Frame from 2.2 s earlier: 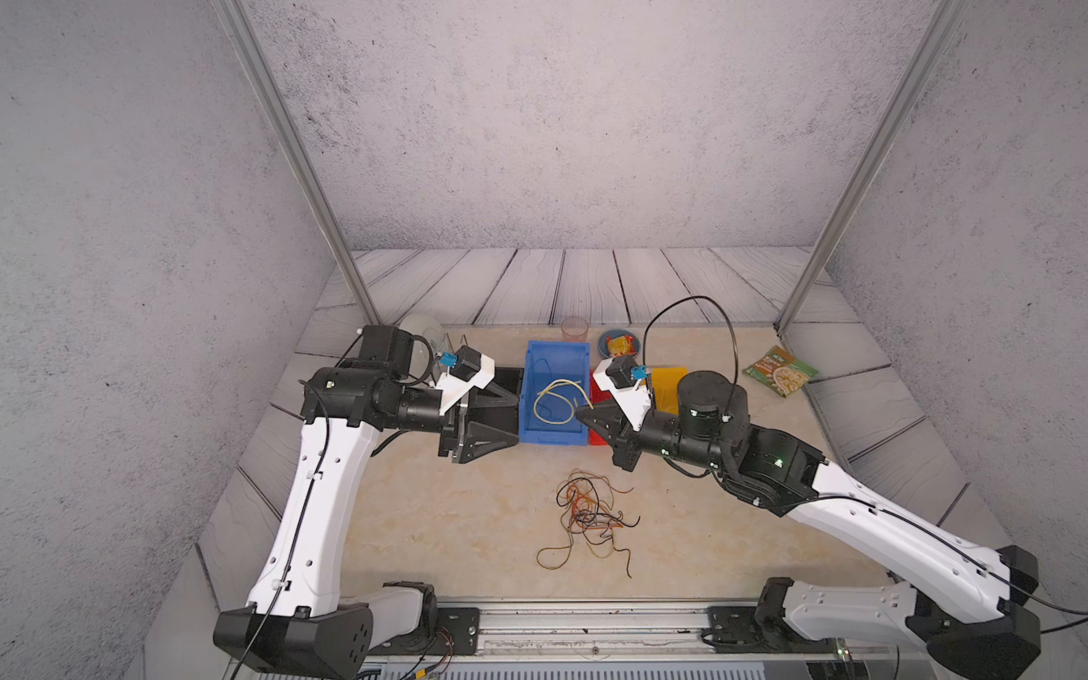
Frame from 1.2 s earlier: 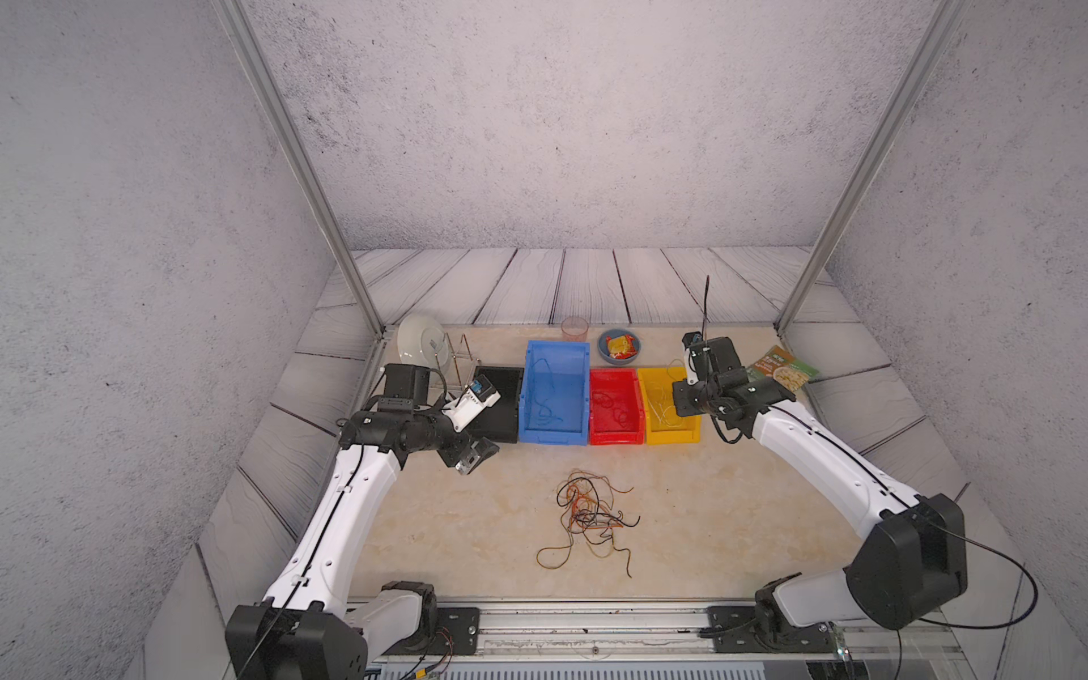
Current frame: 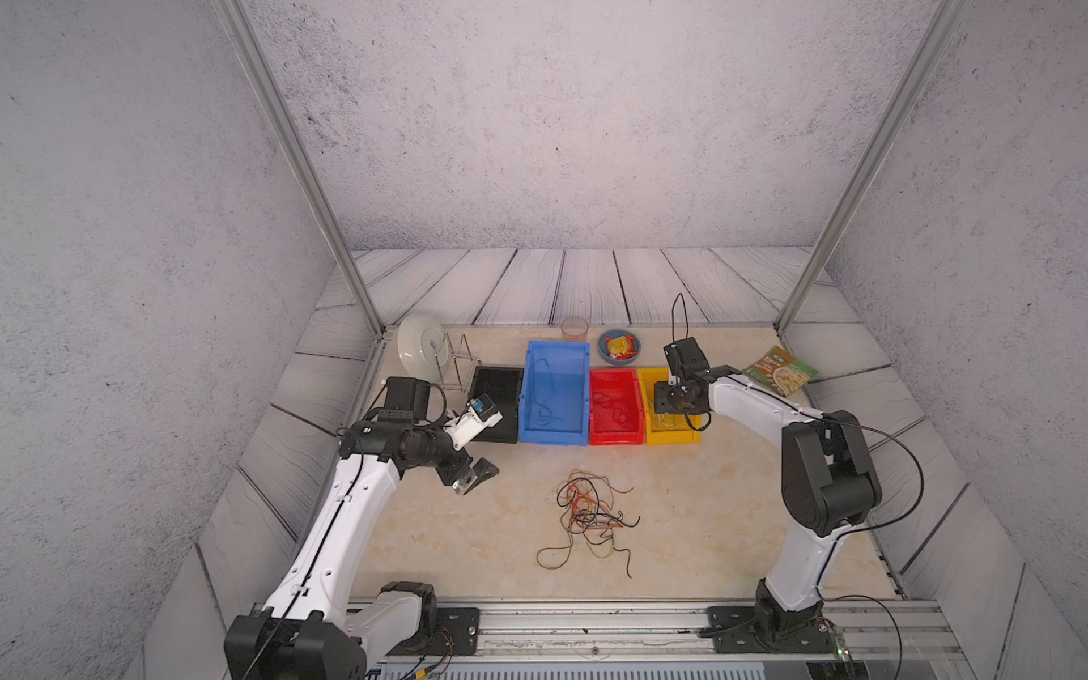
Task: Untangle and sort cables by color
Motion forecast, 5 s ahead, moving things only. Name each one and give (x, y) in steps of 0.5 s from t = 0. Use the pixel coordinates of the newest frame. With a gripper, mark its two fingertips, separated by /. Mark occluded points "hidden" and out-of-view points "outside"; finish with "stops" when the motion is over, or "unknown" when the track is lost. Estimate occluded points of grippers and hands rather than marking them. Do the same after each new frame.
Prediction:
robot's left gripper: (474, 436)/(496, 471) (491, 429)/(508, 467) (497, 431)/(513, 469) (497, 438)/(512, 475) (497, 442)/(512, 479) (497, 448)/(512, 483) stops
robot's right gripper: (658, 401)/(681, 402) (676, 375)/(709, 373) (700, 379)/(737, 378) (713, 419)/(736, 429) (707, 407)/(719, 414) (703, 395)/(704, 395) (669, 389)/(670, 389) (670, 404)/(680, 406) (672, 392)/(688, 391) (679, 391)/(696, 389) (690, 391)/(712, 387)

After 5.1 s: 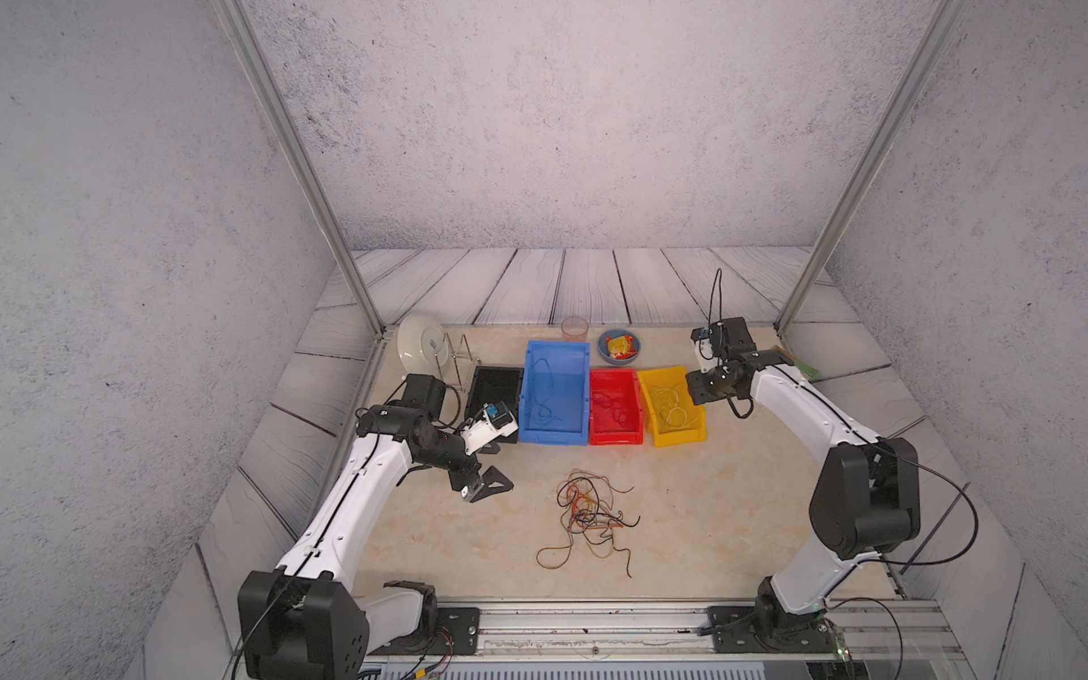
thick black cable: (580, 518) (580, 518) (580, 518) (580, 518) (580, 518) (580, 518) (580, 518) (580, 519) (580, 520) (591, 482) (591, 458)
thin dark cable: (595, 500) (595, 500) (595, 500) (595, 500) (595, 500) (595, 500) (595, 500) (595, 500) (595, 501) (568, 500) (581, 488)
robot's left gripper: (499, 452)/(511, 487) (499, 452)/(511, 487) (499, 452)/(511, 487) (499, 452)/(511, 487) (499, 452)/(511, 488) (500, 450)/(512, 485) (533, 456)/(544, 490) (568, 467)/(574, 494) (578, 493)/(578, 493) (578, 454)/(578, 454) (583, 434)/(583, 435)
robot's right gripper: (689, 392)/(711, 386) (682, 388)/(697, 381) (685, 386)/(686, 385) (682, 386)/(684, 385) (678, 393)/(684, 391) (676, 395)/(699, 387) (677, 375)/(703, 368) (658, 443)/(678, 437) (649, 473)/(666, 470) (647, 459)/(661, 452) (608, 471)/(619, 451)

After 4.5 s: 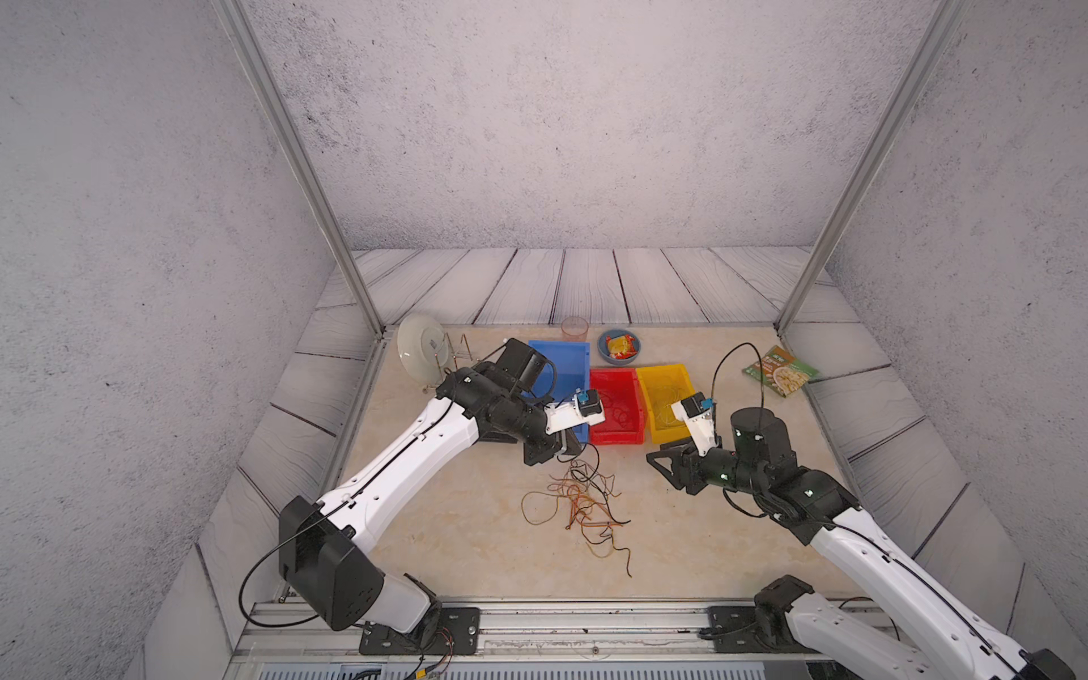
thick black cable: (592, 479) (591, 457) (589, 443) (573, 405) (542, 384) (494, 389) (490, 391) (493, 401) stops
robot's left gripper: (578, 451)/(578, 451) (583, 433)/(583, 434) (580, 414)/(581, 415) (549, 385)/(549, 386) (514, 367)/(514, 367) (461, 357)/(462, 357) (472, 362)/(473, 362) (481, 372)/(482, 373) (500, 394)/(501, 395) (489, 384)/(506, 397) (495, 406)/(515, 425)
robot's right gripper: (647, 457)/(661, 449) (607, 472)/(617, 453) (606, 487)/(614, 476) (605, 503)/(616, 486) (612, 496)/(624, 477) (627, 470)/(642, 449) (628, 470)/(642, 450) (628, 470)/(642, 449) (629, 473)/(644, 452) (622, 478)/(635, 459) (608, 506)/(620, 491)

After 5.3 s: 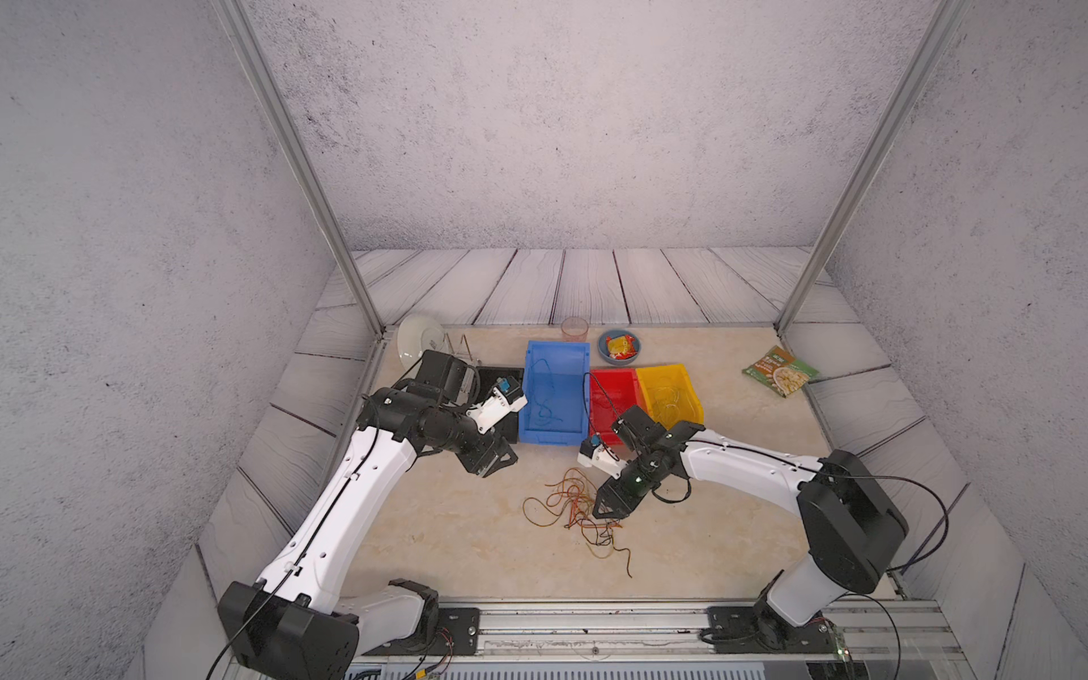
thin dark cable: (571, 505) (572, 501) (578, 483) (597, 444) (620, 432) (631, 476) (639, 479) (632, 446) (629, 429) (621, 429) (622, 411)
robot's left gripper: (497, 438)/(514, 460) (501, 440)/(517, 462) (502, 422)/(517, 447) (523, 425)/(534, 452) (526, 423)/(537, 450) (544, 439)/(551, 464) (595, 464)/(597, 495) (613, 460)/(612, 493) (623, 461)/(626, 489) (614, 444)/(615, 444) (585, 462)/(586, 463)
robot's right gripper: (595, 516)/(605, 505) (598, 514)/(598, 513) (604, 481)/(605, 481) (617, 427)/(618, 426) (644, 404)/(645, 403) (662, 452)/(663, 452) (676, 452)/(677, 452) (653, 400)/(654, 400) (658, 389)/(659, 389) (658, 404)/(659, 404) (655, 402)/(655, 402)

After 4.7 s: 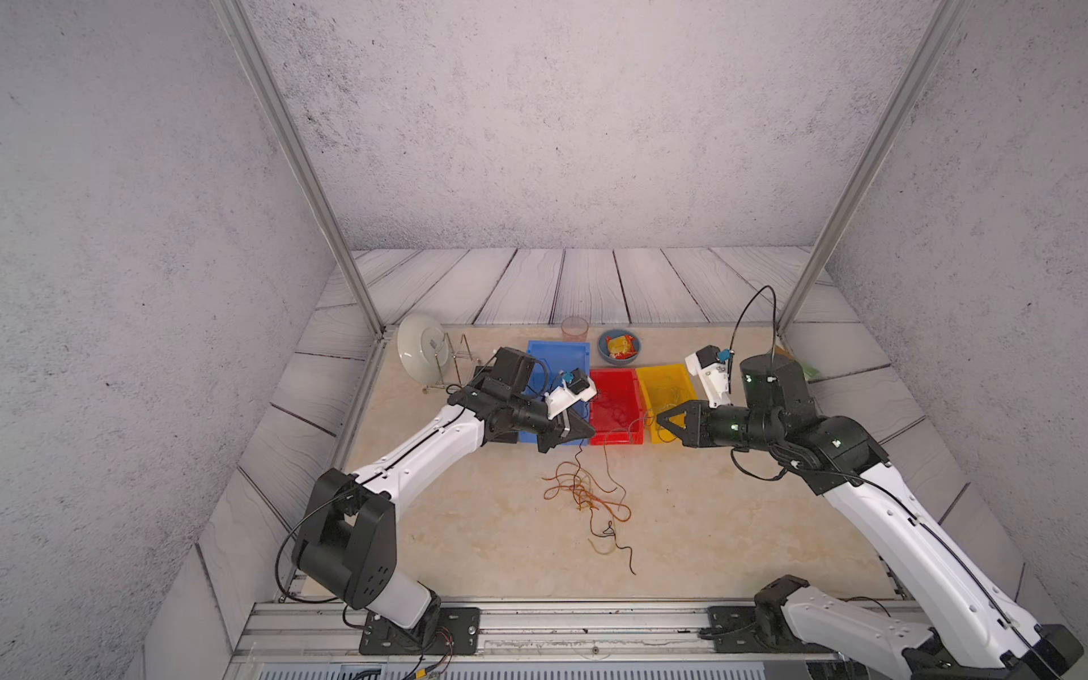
thin dark cable: (614, 427) (627, 401) (614, 398) (573, 401) (551, 401) (542, 403) (541, 403) (537, 408) stops
robot's left gripper: (594, 432)/(594, 433) (579, 461)/(582, 491) (532, 403)/(539, 444) (532, 397)/(542, 433) (541, 394)/(547, 403) (542, 387)/(550, 402) (538, 405)/(546, 430) (535, 403)/(545, 424) (515, 404)/(531, 425) (525, 399)/(533, 406) (532, 394)/(533, 395)
robot's right gripper: (659, 418)/(659, 418) (656, 374)/(657, 374) (631, 366)/(632, 366) (588, 376)/(589, 375) (565, 375)/(565, 375) (558, 380)/(558, 380) (555, 384)/(556, 384) (551, 386)/(551, 386) stops

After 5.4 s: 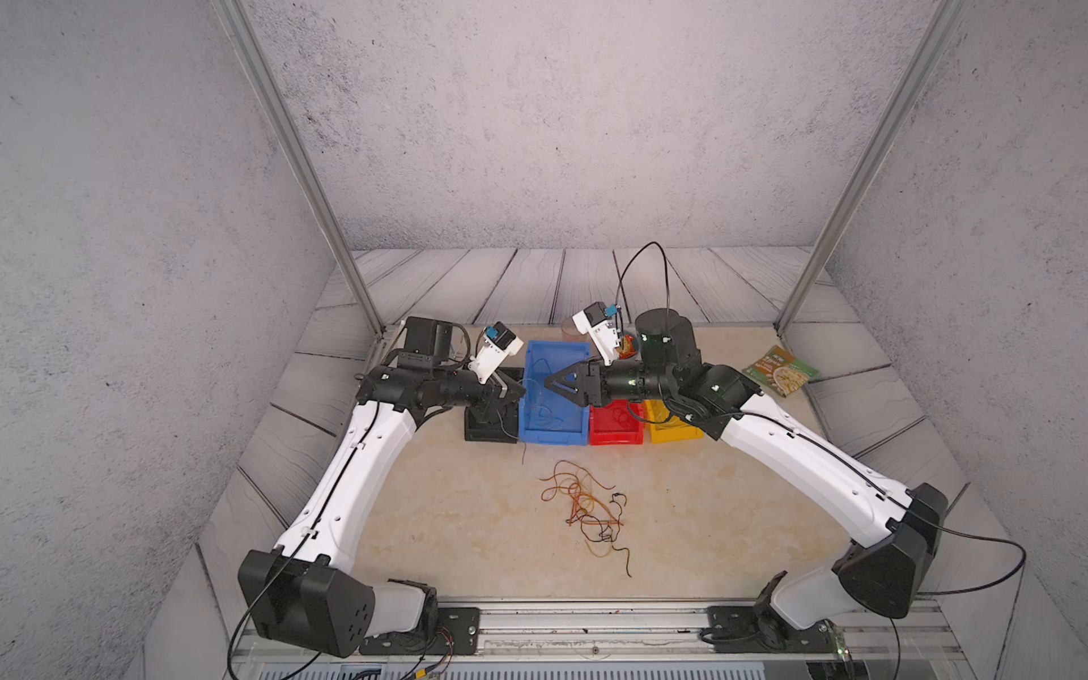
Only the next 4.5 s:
thin dark cable: (517, 413) (496, 350) (496, 343) (486, 360) (500, 381) (495, 386) (502, 393) stops
robot's left gripper: (523, 390)/(523, 391) (494, 329)/(494, 329) (473, 320)/(474, 320) (465, 330)/(466, 331) (476, 344)/(476, 345) (460, 343)/(460, 343) (498, 367)/(498, 367) (519, 367)/(519, 368) (524, 366)/(524, 367) (489, 363)/(489, 363)
robot's right gripper: (544, 383)/(555, 379) (560, 393)/(579, 388) (582, 413)/(601, 407) (585, 420)/(605, 413) (587, 423)/(607, 416) (590, 424)/(610, 417) (596, 429)/(616, 422) stops

